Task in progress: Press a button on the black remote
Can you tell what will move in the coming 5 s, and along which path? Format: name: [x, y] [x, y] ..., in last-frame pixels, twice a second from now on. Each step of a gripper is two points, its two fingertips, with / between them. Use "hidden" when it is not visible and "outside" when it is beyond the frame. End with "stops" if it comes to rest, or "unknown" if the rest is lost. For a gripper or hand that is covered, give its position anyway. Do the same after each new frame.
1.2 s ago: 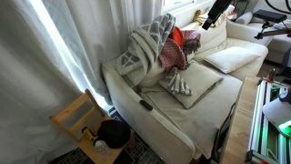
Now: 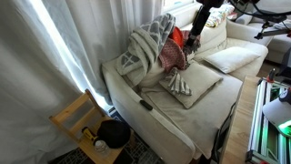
gripper: [190, 38]/[189, 46] [169, 56]/[165, 63] [156, 75]/[149, 82] [154, 78]/[146, 85] [151, 82]/[145, 87] [149, 90]/[147, 92] [147, 96]/[147, 96] [146, 100]/[146, 100] [146, 102]/[146, 103] stops

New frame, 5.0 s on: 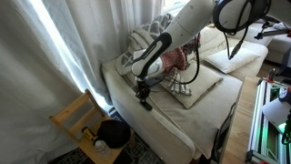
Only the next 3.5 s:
gripper: [145, 104]/[145, 104] [144, 104]/[144, 104] [144, 104]/[144, 104] [144, 104]/[144, 104] [144, 101]/[144, 101] [146, 86]/[146, 86] [162, 77]/[156, 82] [183, 67]/[174, 76]

